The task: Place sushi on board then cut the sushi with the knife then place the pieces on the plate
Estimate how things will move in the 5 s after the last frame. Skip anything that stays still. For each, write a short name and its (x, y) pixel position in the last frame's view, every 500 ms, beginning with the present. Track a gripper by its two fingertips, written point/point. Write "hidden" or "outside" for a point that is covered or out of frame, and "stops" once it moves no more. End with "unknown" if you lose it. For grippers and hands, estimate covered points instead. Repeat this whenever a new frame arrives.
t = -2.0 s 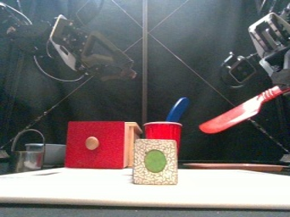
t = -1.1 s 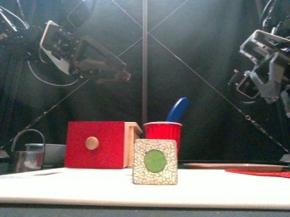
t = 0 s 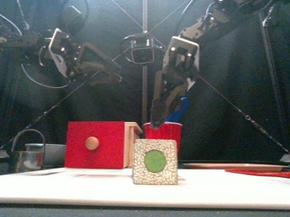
sushi piece with red centre: hidden hidden hidden hidden (208, 130) (212, 156) (214, 162) stops
left gripper: (120, 69)/(121, 80) (116, 75)/(116, 85) (115, 78)/(114, 87) (114, 79)/(113, 89) (113, 81)/(112, 91) (110, 84)/(110, 93) (108, 87)/(108, 96) (110, 84)/(110, 94) (106, 90)/(106, 98) (105, 91)/(105, 100) (105, 93)/(105, 101)
right gripper: (155, 129)/(155, 125) (147, 144)/(148, 141) (163, 142)/(166, 139) (185, 135)/(190, 133) (207, 128)/(214, 126) (204, 149)/(214, 153) (200, 137)/(210, 144) (187, 120)/(185, 116) (154, 137)/(153, 140) (152, 145)/(151, 145) (156, 150)/(157, 147)

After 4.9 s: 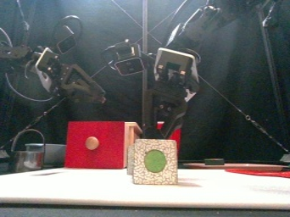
sushi piece with green centre: (143, 159) (175, 150) (206, 141) (214, 133) (209, 149) (206, 159) stops
right gripper: (150, 151)/(150, 149) (178, 143)/(180, 141) (207, 136)/(209, 134) (213, 129)/(220, 128) (207, 143)/(214, 144) (213, 136)/(217, 136) (192, 119)/(192, 116) (150, 131)/(150, 133) (146, 139)/(145, 142) (148, 146)/(148, 146) (155, 149)/(155, 148)

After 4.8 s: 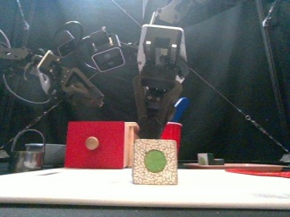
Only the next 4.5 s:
sushi piece with dark green edge: hidden (171, 153) (187, 155) (215, 158) (242, 161) (248, 162) stops
sushi piece with green centre: (155, 162) (155, 162) (155, 162) (155, 162) (155, 162) (155, 162) (153, 162) (166, 160) (200, 153) (234, 146)
right gripper: (149, 150)/(149, 149) (164, 148)/(163, 146) (179, 145)/(182, 144) (196, 142)/(204, 143) (212, 139)/(226, 142) (195, 141)/(205, 143) (170, 145)/(173, 144) (166, 147)/(166, 145) (198, 147)/(203, 144) (231, 146)/(240, 143)

